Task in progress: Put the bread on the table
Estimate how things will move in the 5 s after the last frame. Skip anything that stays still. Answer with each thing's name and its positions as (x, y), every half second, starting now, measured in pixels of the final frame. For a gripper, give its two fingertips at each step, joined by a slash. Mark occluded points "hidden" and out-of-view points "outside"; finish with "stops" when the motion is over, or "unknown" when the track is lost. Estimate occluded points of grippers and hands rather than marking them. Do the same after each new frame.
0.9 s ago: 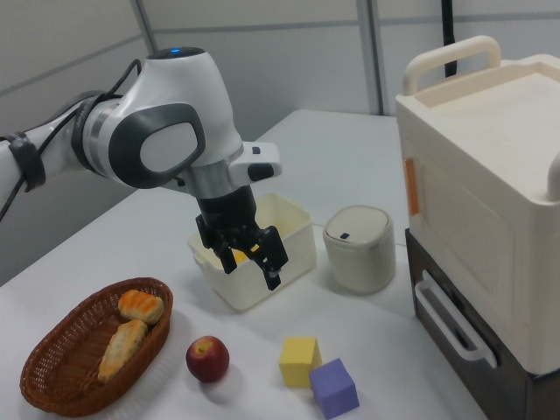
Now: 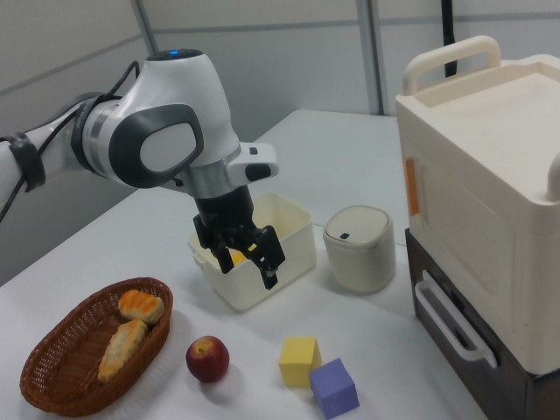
bread roll with orange stripes: (141, 306) (141, 306) (141, 306) (141, 306) (141, 306) (141, 307) (141, 308) (152, 305) (172, 299) (192, 292) (241, 361)
gripper: (271, 285)/(231, 271) (267, 285)/(227, 272) (238, 277)/(201, 266) (180, 277)/(151, 267) (151, 290)/(131, 278) (151, 307)/(135, 292) (146, 309)/(139, 303) (142, 300)/(142, 300) (132, 282)/(131, 281) (188, 279)/(187, 278) (241, 298)/(227, 293)

